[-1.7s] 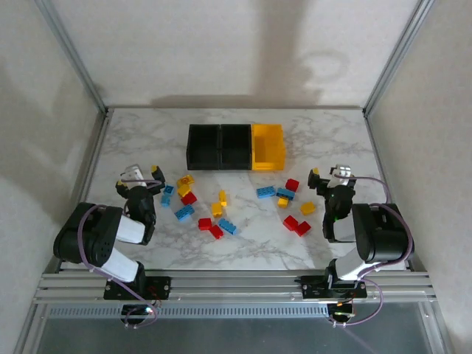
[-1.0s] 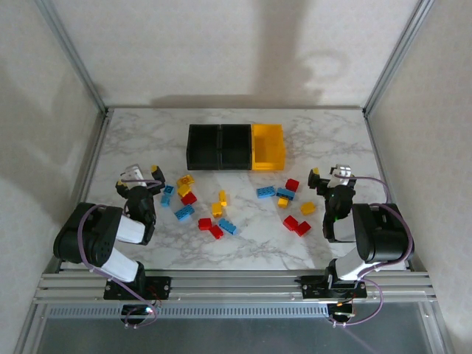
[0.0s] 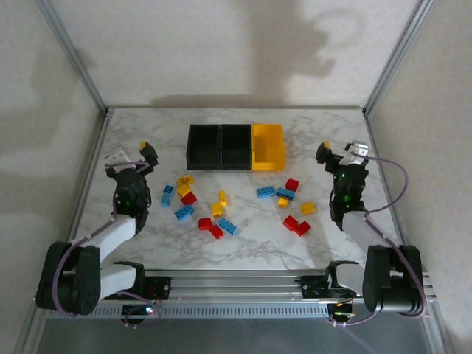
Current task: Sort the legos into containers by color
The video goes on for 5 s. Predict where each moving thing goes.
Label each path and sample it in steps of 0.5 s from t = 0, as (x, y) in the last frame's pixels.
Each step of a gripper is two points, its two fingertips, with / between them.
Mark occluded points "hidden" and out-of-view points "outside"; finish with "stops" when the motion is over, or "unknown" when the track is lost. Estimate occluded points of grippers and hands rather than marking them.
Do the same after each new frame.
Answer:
yellow square lego brick: (308, 208) (308, 208) (308, 208) (308, 208) (307, 207) hidden hidden hidden hidden (260, 151) (260, 151)
robot's left gripper: (117, 156)/(141, 143) (152, 153)/(169, 143) (200, 182)/(215, 178) (215, 191)/(231, 189) (217, 190)/(234, 189) (217, 188)/(233, 187) (204, 182)/(221, 176) (191, 184)/(208, 176) (189, 186)/(205, 178) (186, 187)/(202, 179) (186, 196)/(202, 189)
robot's right gripper: (328, 142)/(354, 150) (330, 140)/(345, 153) (311, 182)/(328, 195) (305, 204)/(321, 217) (304, 204)/(317, 215) (307, 192)/(313, 197) (276, 150)/(283, 153) (262, 145)/(270, 147) (261, 147)/(270, 150) (261, 143)/(272, 147) (267, 153)/(279, 156)

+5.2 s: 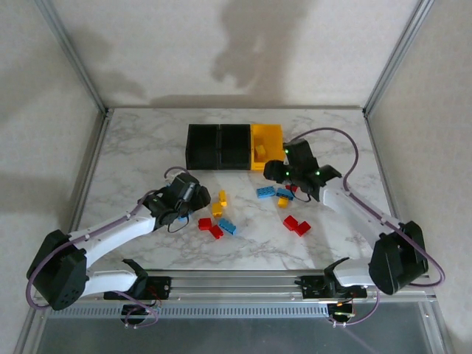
red square lego brick: (205, 223) (205, 223) (205, 223) hidden hidden hidden hidden hidden (234, 154) stops
robot's left gripper: (188, 201)/(204, 195) (193, 221)/(211, 217) (199, 221)/(209, 219) (206, 187)/(217, 186) (225, 157)/(235, 156) (234, 145)/(243, 144) (232, 149)/(242, 148) (230, 149)/(243, 147) (220, 150)/(235, 149) (183, 193)/(206, 187) (172, 213)/(196, 203)
robot's right gripper: (267, 170)/(279, 173) (263, 182)/(276, 184) (264, 186)/(276, 188) (259, 193)/(270, 194) (262, 193)/(273, 196) (268, 195)/(279, 198) (268, 194)/(279, 197) (268, 195)/(279, 198) (268, 195)/(280, 199) (258, 195)/(271, 199) (248, 200)/(261, 202)

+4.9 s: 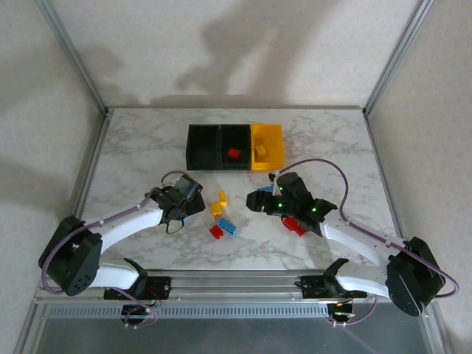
long blue lego brick: (184, 212) hidden hidden hidden hidden (204, 145) (205, 150) (205, 152) (207, 150) stops
robot's left gripper: (171, 211)/(196, 202) (174, 215)/(192, 209) (178, 206)/(192, 201) (193, 154)/(209, 154) (191, 133)/(206, 136) (201, 143)/(216, 143) (202, 152)/(214, 145) (202, 153)/(211, 142) (200, 153)/(211, 137) (202, 144)/(214, 129) (202, 167)/(220, 160)

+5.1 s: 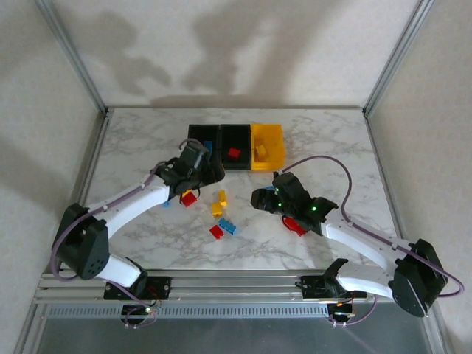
red square lego brick: (291, 223) (291, 223) (291, 223) (291, 223) (285, 224) (278, 220) (270, 210) hidden (231, 147) (231, 144) (232, 142)
robot's left gripper: (201, 177)/(219, 171) (197, 194)/(216, 191) (198, 197)/(217, 194) (200, 199)/(219, 197) (202, 199)/(221, 197) (202, 200)/(221, 198) (204, 191)/(223, 188) (190, 176)/(207, 169) (188, 177)/(206, 170) stops
robot's right gripper: (255, 197)/(270, 200) (266, 196)/(284, 201) (278, 200)/(296, 206) (280, 213)/(298, 219) (276, 218)/(292, 223) (274, 219)/(283, 221) (263, 198)/(269, 199) (237, 149)/(242, 150) (228, 142)/(234, 143) (229, 141)/(235, 143) (229, 138)/(238, 140)

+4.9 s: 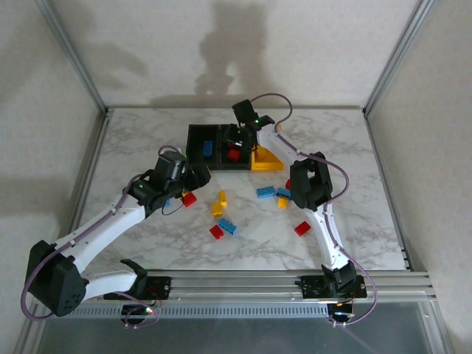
long yellow lego brick: (223, 198) (223, 198) (223, 198) (223, 198) (223, 198) (224, 197) (226, 191) (232, 170) (245, 162) (258, 153) (267, 150)
robot's left gripper: (188, 179)/(205, 172) (190, 179)/(208, 172) (204, 185)/(220, 180) (211, 193)/(223, 190) (215, 194)/(226, 193) (223, 192)/(228, 192) (225, 185)/(229, 185) (232, 165)/(236, 164) (243, 152)/(247, 151) (260, 142)/(265, 141) (268, 144)/(273, 144)
robot's right gripper: (228, 139)/(237, 142) (239, 136)/(250, 139) (263, 169)/(273, 172) (279, 192)/(290, 196) (283, 205)/(293, 210) (281, 204)/(291, 208) (281, 202)/(291, 206) (281, 199)/(291, 204) (284, 201)/(293, 206) (286, 203)/(295, 209) (288, 205)/(297, 210)

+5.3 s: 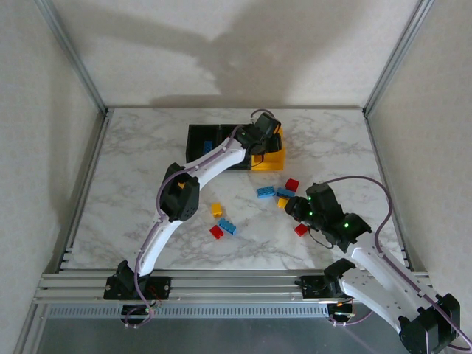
small yellow lego brick: (282, 202) (282, 202) hidden (281, 202) (281, 202) (280, 202) hidden hidden hidden (265, 150) (265, 151)
robot's left gripper: (264, 145)/(277, 144) (260, 144)/(277, 142) (227, 172)/(246, 171) (216, 182)/(234, 180) (216, 182)/(233, 180) (216, 182)/(233, 180) (212, 180)/(229, 177) (201, 186)/(218, 182) (199, 190)/(217, 186) (198, 195)/(216, 191) (199, 198)/(217, 194)
robot's right gripper: (289, 205)/(298, 211) (287, 202)/(300, 209) (280, 202)/(297, 210) (275, 198)/(289, 204) (278, 198)/(287, 201) (277, 198)/(284, 200) (272, 164)/(279, 166) (267, 146)/(273, 149) (263, 145)/(272, 149) (268, 135)/(278, 140) (266, 147)/(269, 148)

